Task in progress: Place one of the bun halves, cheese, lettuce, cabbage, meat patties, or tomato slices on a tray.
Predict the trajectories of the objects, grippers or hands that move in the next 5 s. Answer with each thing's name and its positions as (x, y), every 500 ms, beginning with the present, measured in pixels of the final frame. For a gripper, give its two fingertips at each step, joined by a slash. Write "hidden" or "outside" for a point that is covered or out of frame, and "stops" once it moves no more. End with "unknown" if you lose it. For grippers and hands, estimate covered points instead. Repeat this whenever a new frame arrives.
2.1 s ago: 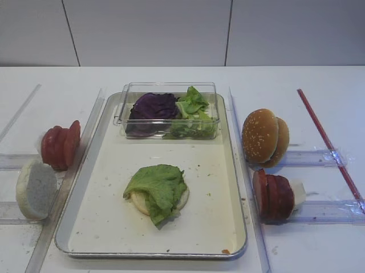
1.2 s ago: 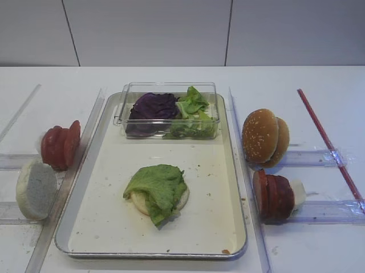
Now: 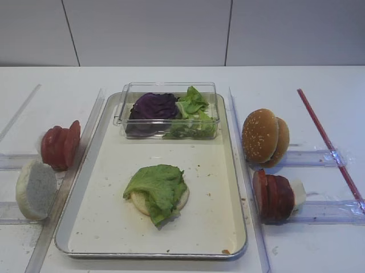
black robot gripper: outside outside outside (0, 84)/(26, 93) (15, 85)/(52, 94) (42, 99)/(79, 107) (57, 121)/(91, 129) (64, 131)/(96, 139) (67, 138)/(89, 143) (71, 138)/(77, 140) (69, 133)/(75, 135)

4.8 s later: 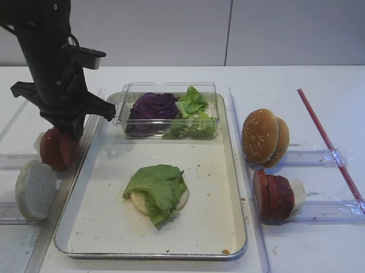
red tomato slice: (69, 144) (67, 134) (66, 121) (69, 111) (84, 123) (114, 144) (133, 147) (155, 164) (160, 167) (164, 169) (165, 174)
black robot gripper: (70, 138)/(76, 140) (67, 125)/(73, 128) (66, 112)/(72, 114) (70, 104)/(75, 105) (84, 116)/(89, 116) (113, 138)/(119, 137) (129, 141)/(136, 139) (151, 156)/(158, 153) (156, 159)/(163, 157) (159, 162)/(166, 159) (160, 166)/(167, 164)

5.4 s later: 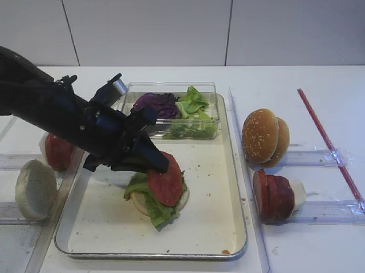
black robot gripper: (160, 171)/(167, 169) (157, 172)/(168, 169) (150, 176)/(174, 166) (144, 179)/(175, 166) (129, 168)/(158, 156) (103, 149)/(132, 138) (68, 141)/(95, 136) (28, 142)/(41, 138) (0, 142)/(5, 139) outside outside

